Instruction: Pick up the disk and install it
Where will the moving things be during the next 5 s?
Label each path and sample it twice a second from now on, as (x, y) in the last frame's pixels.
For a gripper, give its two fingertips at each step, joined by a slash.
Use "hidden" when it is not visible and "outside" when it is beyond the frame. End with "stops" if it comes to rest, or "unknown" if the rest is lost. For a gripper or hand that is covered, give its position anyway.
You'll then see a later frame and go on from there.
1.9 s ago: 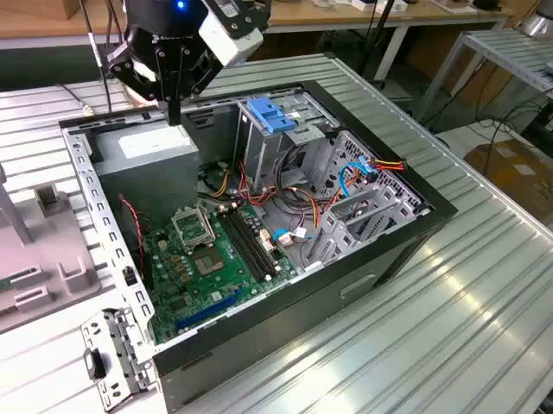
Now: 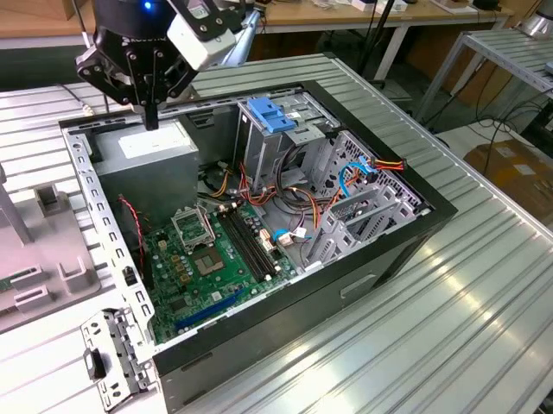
gripper: (153, 128)/(153, 128) (144, 130)/(143, 130) (137, 131)/(137, 131) (130, 132)/(129, 133) (124, 134)/(123, 134) (117, 135)/(117, 135) (110, 137)/(109, 137) (104, 138)/(104, 138) (100, 139)/(99, 139) (95, 140)/(94, 140) (87, 142)/(86, 142)

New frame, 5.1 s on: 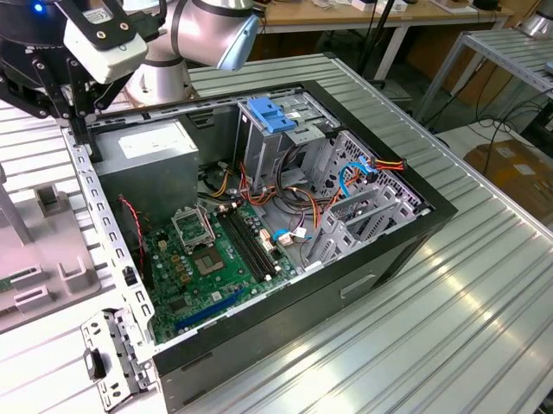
gripper: (85, 142)/(84, 142) (76, 144)/(76, 144) (69, 146)/(68, 146) (62, 147)/(62, 147) (55, 148)/(54, 149) (48, 150)/(47, 150) (39, 152)/(38, 152) (32, 153)/(32, 154) (21, 156)/(21, 156) (9, 159)/(8, 159) (3, 160)/(2, 160)

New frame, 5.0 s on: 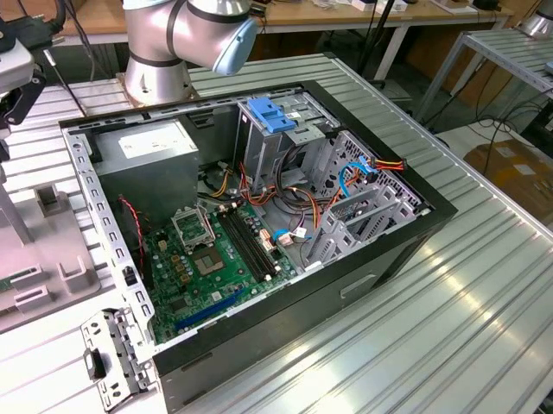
gripper: (3, 160)/(2, 160) outside outside outside outside outside outside outside outside outside outside

